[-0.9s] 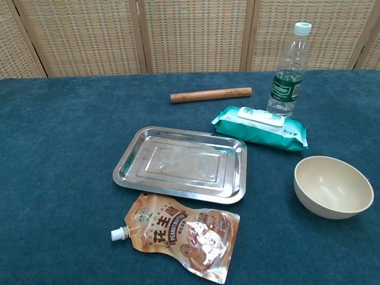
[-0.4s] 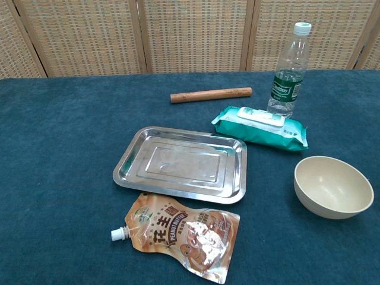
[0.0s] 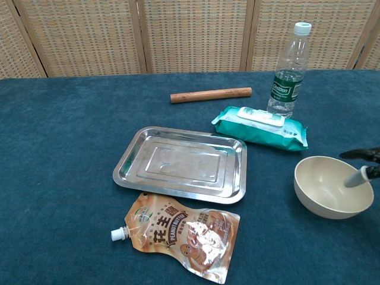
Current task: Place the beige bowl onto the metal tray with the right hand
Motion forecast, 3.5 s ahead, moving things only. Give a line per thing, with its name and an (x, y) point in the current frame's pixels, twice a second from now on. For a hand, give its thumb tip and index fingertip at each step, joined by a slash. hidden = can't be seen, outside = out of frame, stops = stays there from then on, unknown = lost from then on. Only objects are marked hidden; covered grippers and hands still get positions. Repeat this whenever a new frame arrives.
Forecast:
beige bowl: (334, 187) (337, 189) (319, 166) (210, 113) (168, 138) (185, 149) stops
five-fingered robot hand: (379, 221)/(346, 184) (366, 226)/(359, 211) (343, 200)/(343, 191) (233, 137)/(232, 129) (189, 155)/(186, 148) (214, 166)/(158, 118) outside outside

